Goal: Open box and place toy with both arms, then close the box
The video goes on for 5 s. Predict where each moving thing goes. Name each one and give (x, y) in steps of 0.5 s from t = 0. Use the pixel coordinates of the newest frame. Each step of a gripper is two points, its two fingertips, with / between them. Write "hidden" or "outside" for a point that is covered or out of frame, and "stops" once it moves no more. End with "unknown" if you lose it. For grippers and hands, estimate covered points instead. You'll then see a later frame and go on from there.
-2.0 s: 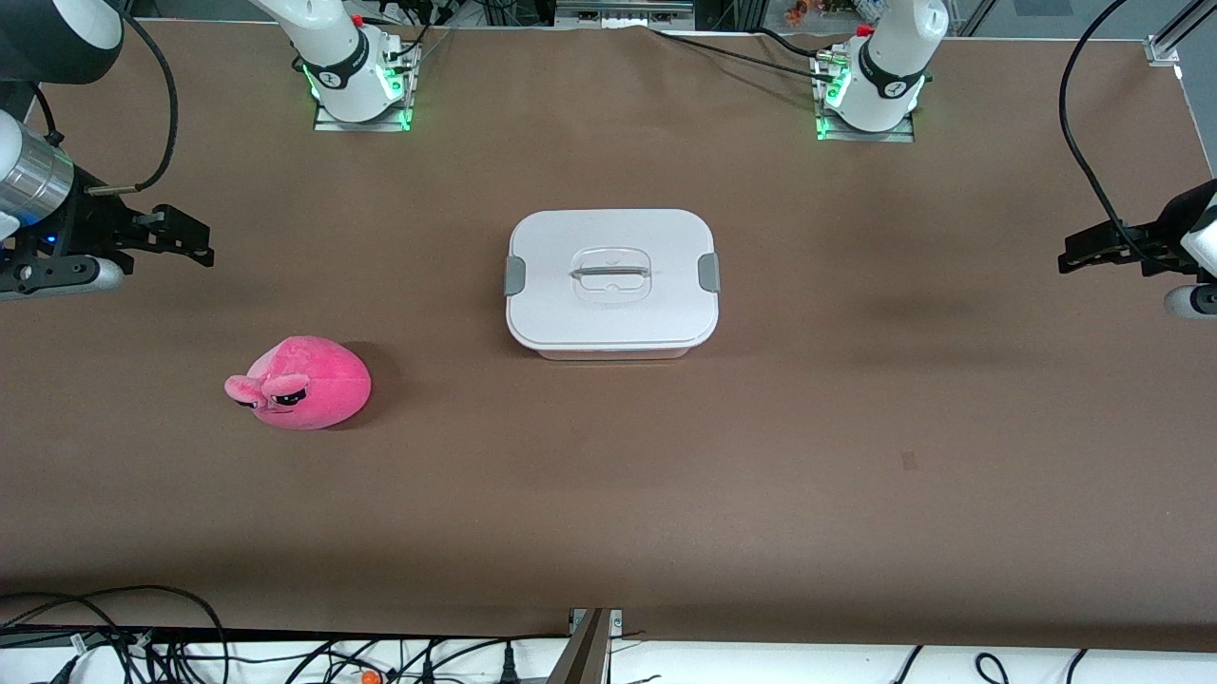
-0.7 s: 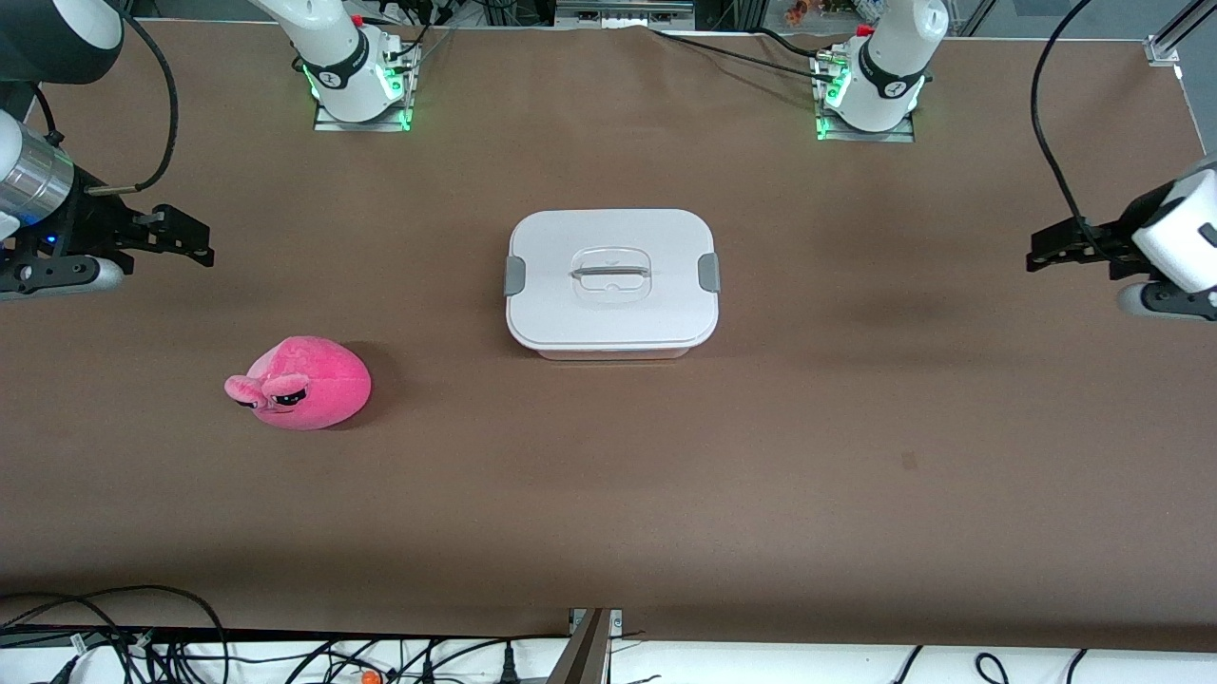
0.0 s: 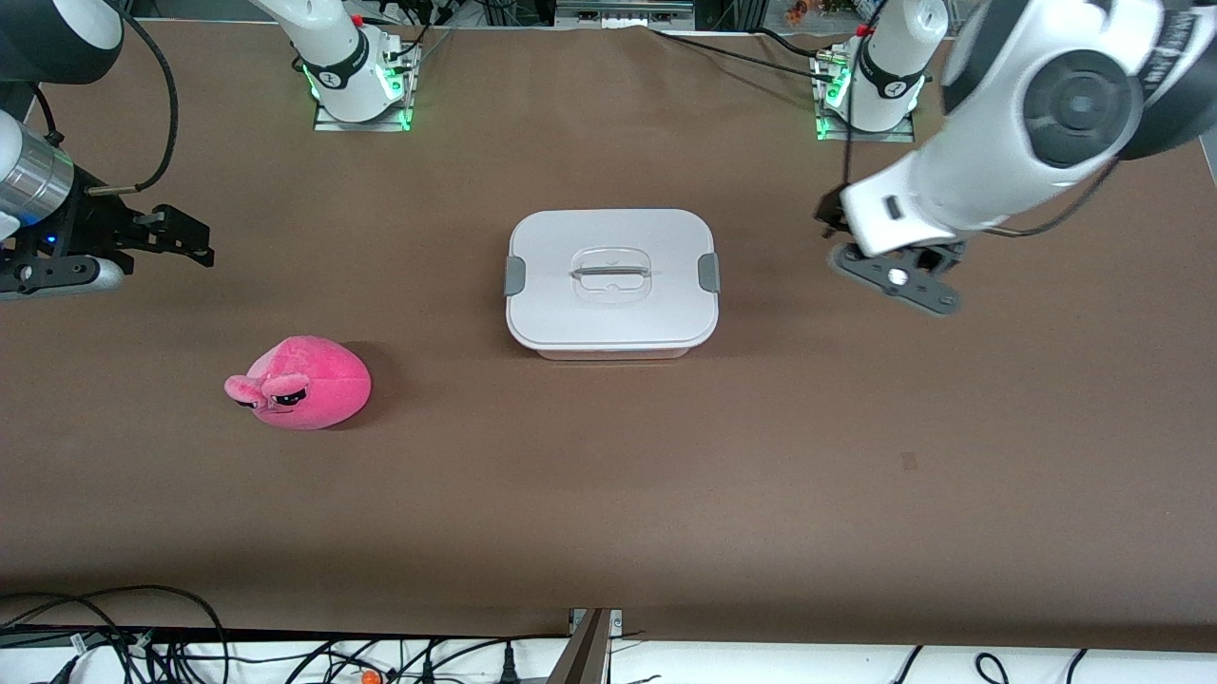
white box lid with grey latches: (612, 279) (612, 279) (612, 279) (612, 279) (612, 279) (612, 279) (613, 277) (617, 270) (672, 265) (841, 308) (1003, 329)
robot's left gripper: (829, 233)/(894, 263) (699, 211)/(748, 255) (630, 219)/(660, 269) (613, 242)/(629, 291) (610, 245)/(624, 293) (605, 246)/(619, 291) (610, 261)/(614, 272) (613, 260)/(614, 264) (657, 246)/(658, 250) (833, 287)/(835, 292) (1013, 322)/(1015, 327)
robot's right gripper: (134, 266)/(207, 260) (134, 266)/(207, 260) (134, 266)/(207, 260) (134, 266)/(207, 260) (133, 267)/(207, 261) (140, 279)/(212, 273) (191, 311)/(255, 306) (197, 336)/(261, 331) (223, 356)/(283, 351) (248, 366)/(304, 362) (274, 373)/(294, 371)

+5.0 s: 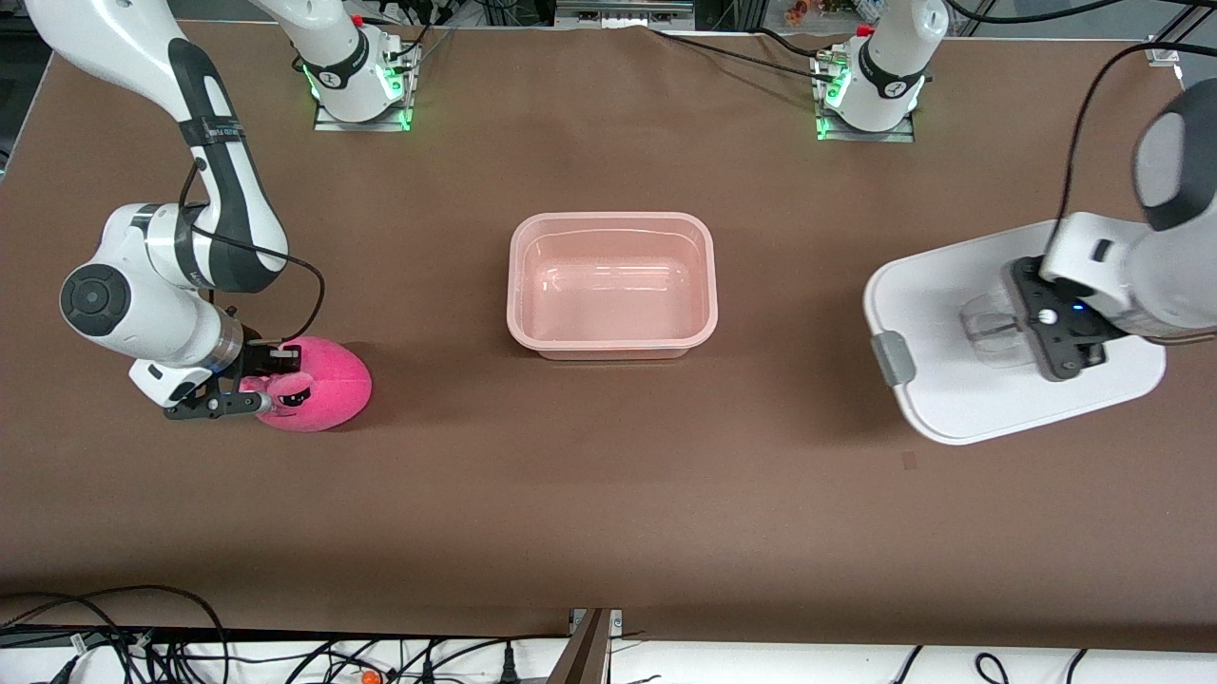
white box lid with grey latches: (1014, 331) (1071, 321) (1091, 317) (1090, 317) (1090, 317) (1090, 317) (1090, 317) (1090, 317) (1048, 317) (946, 315) (845, 313)
pink plush toy: (304, 384) (332, 360) (388, 329) (479, 288) (540, 257) (561, 271) (580, 287) (614, 295) (627, 295) stops
robot's left gripper: (1021, 322)/(1023, 328) (1103, 311)/(1105, 316) (1104, 310)/(1106, 315) (1105, 310)/(1107, 315) (1105, 310)/(1107, 315) (1104, 309)/(1107, 315) (1104, 309)/(1107, 315) (1104, 309)/(1106, 314) (1104, 308)/(1106, 314) (1076, 307)/(1077, 313) (910, 311)/(910, 317)
robot's right gripper: (275, 373)/(293, 371) (290, 360)/(295, 358) (353, 320)/(358, 316) (469, 266)/(471, 260) (544, 232)/(545, 227) (567, 257)/(568, 253) (584, 272)/(585, 265) (632, 300)/(647, 263) (624, 314)/(649, 272) (520, 332)/(567, 289) (336, 302)/(404, 268)

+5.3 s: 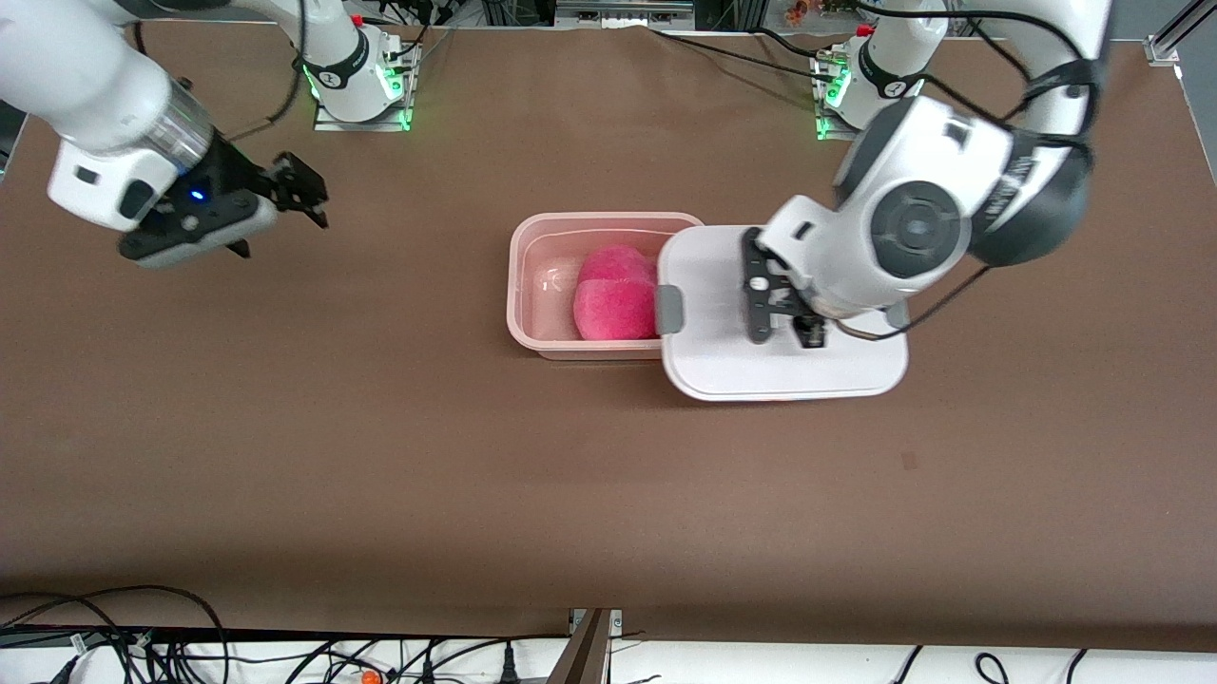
white box lid with grey latches: (782, 312) (714, 300) (647, 289) (613, 284) stops
robot's left gripper: (792, 305)/(792, 310) (658, 277)/(658, 282) (619, 267)/(619, 272) (614, 279)/(614, 283) (612, 275)/(612, 280) (612, 271)/(613, 275) (612, 268)/(612, 272) (612, 266)/(613, 270) (615, 268)/(615, 272) (618, 267)/(619, 277) (639, 272)/(648, 319)
robot's right gripper: (248, 250)/(319, 223) (180, 229)/(254, 214) (154, 229)/(230, 218) stops

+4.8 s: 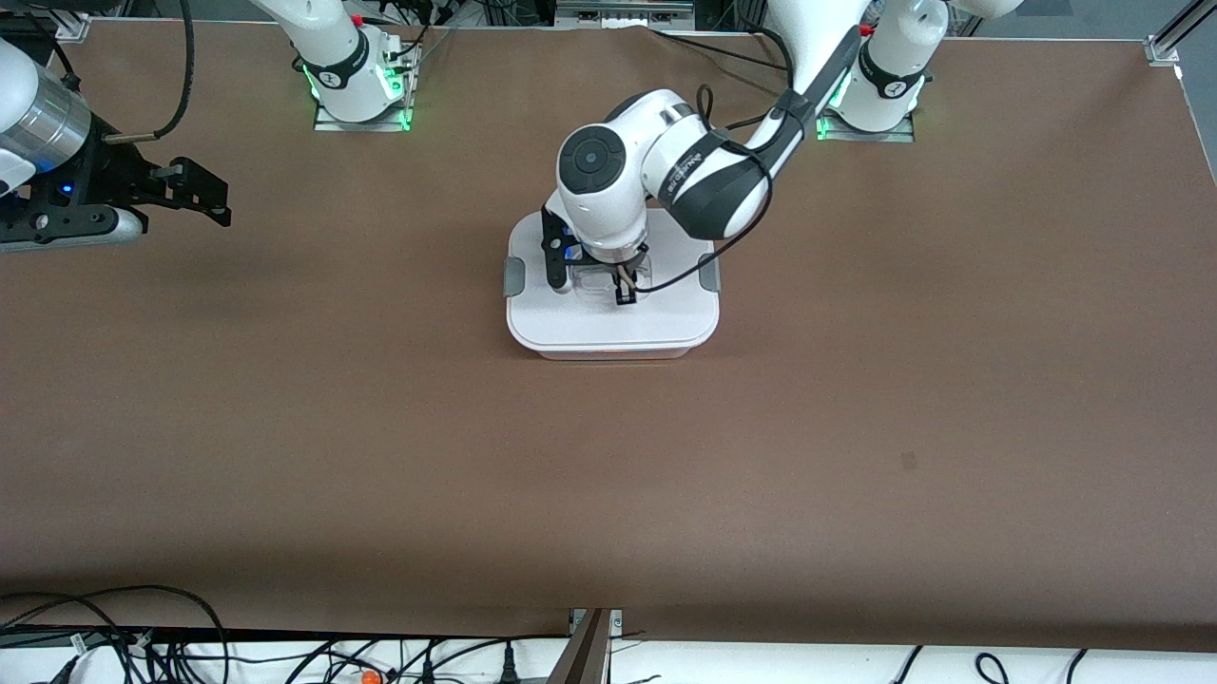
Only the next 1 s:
robot's left gripper: (626, 266)/(629, 295) (689, 309)/(712, 366) (848, 366)/(896, 419)

